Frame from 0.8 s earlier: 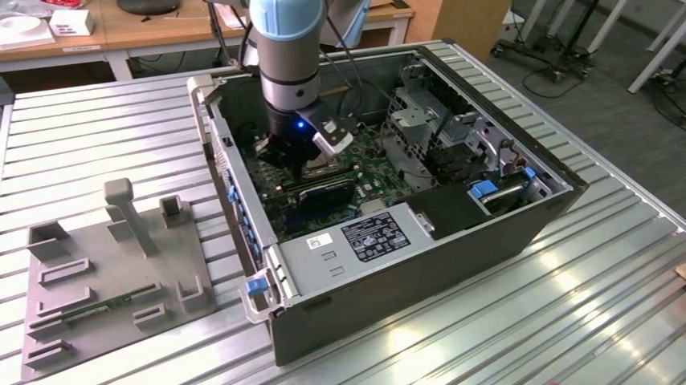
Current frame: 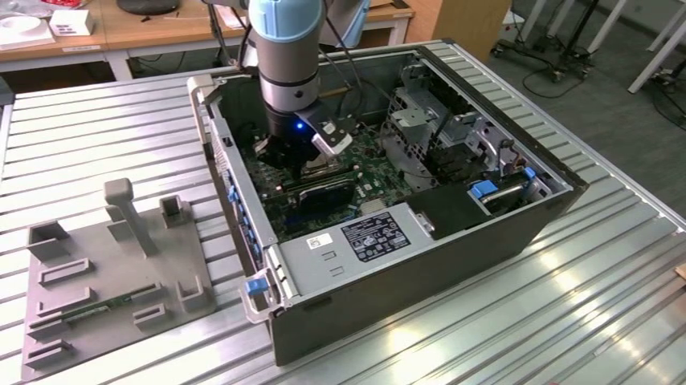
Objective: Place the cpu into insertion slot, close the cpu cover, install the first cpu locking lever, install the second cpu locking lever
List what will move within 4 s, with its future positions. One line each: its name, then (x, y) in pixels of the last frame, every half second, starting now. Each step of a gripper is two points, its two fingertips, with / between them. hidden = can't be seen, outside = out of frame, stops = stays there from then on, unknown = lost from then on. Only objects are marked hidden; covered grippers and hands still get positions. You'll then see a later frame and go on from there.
gripper: (298, 178)/(298, 178) (298, 178)/(298, 178) (298, 176)/(298, 176) (298, 172)/(298, 172) (298, 168)/(298, 168) (299, 167)/(299, 167) (306, 165)/(306, 165) (314, 163)/(314, 163) (321, 161)/(321, 161)

